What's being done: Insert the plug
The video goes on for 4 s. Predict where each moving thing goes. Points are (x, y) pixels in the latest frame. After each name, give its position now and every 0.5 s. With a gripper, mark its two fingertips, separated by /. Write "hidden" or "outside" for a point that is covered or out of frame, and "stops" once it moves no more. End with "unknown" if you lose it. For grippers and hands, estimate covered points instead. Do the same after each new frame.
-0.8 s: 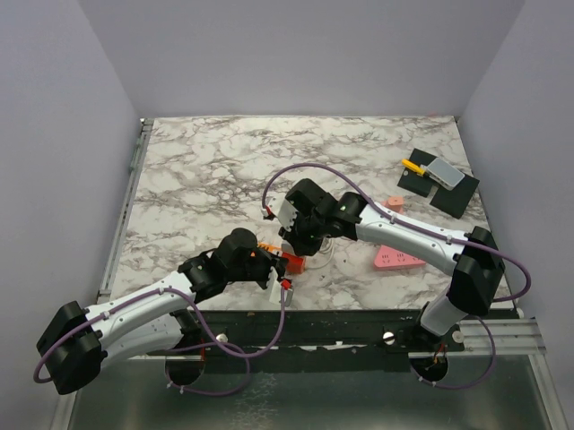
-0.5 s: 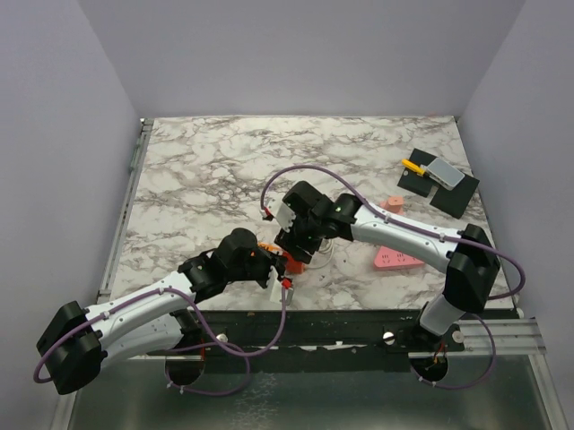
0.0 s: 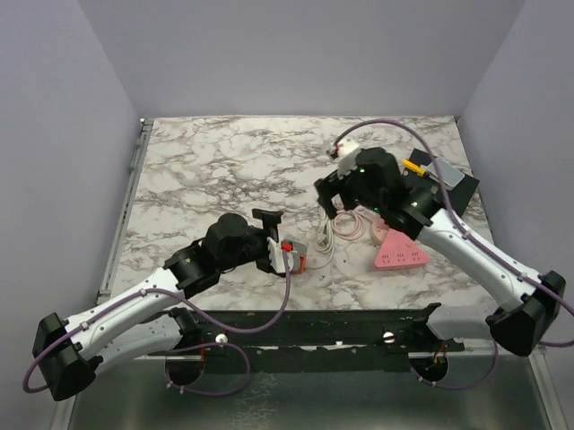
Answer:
orange power strip: (278, 257) (278, 257) (278, 257) (276, 259) (273, 269) stops
pink triangular power strip: (399, 252) (399, 252) (392, 251) (358, 250) (332, 248) (327, 247) stops
pink socket tower with round base: (388, 219) (388, 219) (383, 219) (356, 216) (336, 214) stops
bundled white cable: (325, 228) (325, 228) (321, 227) (304, 227) (288, 223) stops
coiled pink cable: (348, 222) (348, 222) (343, 221) (321, 216) (302, 210) stops
robot's left gripper: (284, 214)/(287, 249) (218, 163)/(246, 183) (191, 187)/(221, 196) (199, 186)/(228, 194) (201, 183)/(230, 192) (210, 200)/(237, 207) (206, 199)/(233, 204) (194, 198)/(223, 201) (191, 199)/(220, 201)
robot's right gripper: (320, 199)/(347, 179) (429, 177)/(460, 191) (417, 209)/(440, 221) (378, 212)/(399, 222) (364, 192)/(391, 202) (395, 198)/(425, 203) (399, 192)/(429, 197) (400, 198)/(430, 203) (403, 193)/(432, 197)

